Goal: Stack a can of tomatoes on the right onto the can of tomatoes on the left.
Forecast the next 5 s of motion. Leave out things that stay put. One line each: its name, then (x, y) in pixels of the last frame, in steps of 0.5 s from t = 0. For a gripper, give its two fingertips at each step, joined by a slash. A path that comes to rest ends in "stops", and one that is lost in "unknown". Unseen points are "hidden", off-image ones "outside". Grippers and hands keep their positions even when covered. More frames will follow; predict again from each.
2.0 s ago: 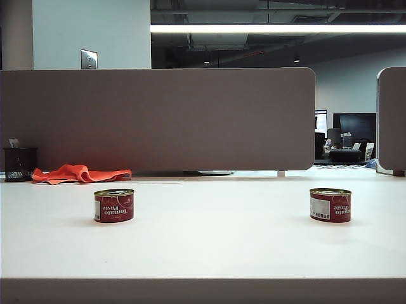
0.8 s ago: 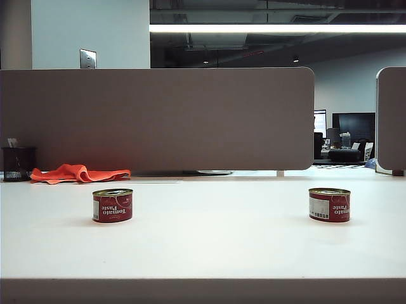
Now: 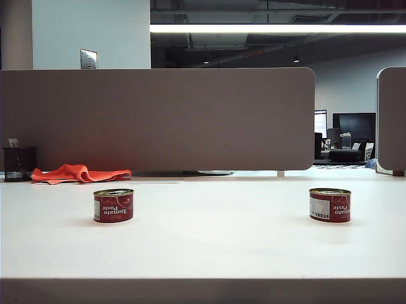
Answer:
red tomato paste can: (331, 205) (331, 205) (331, 205) (331, 205) (331, 205) (331, 205) (332, 205) (331, 199) (300, 168) (220, 153) (127, 154)
robot's right gripper: outside outside (375, 30)/(376, 30) (334, 78)/(366, 78) (304, 142)/(348, 145) (310, 191)/(358, 192) (312, 196)/(360, 197) (319, 197)/(353, 197) (313, 187)/(344, 188) (194, 104)/(221, 111) (107, 148)/(138, 148)

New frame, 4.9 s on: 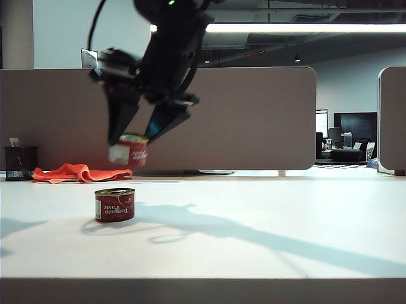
red tomato paste can: (128, 150) (121, 169) (117, 178) stops
robot's right gripper: (115, 139)/(146, 141) (101, 171)/(133, 169) (89, 152)/(133, 151) (228, 26)/(228, 26) outside outside (404, 98)/(404, 98) outside outside outside outside

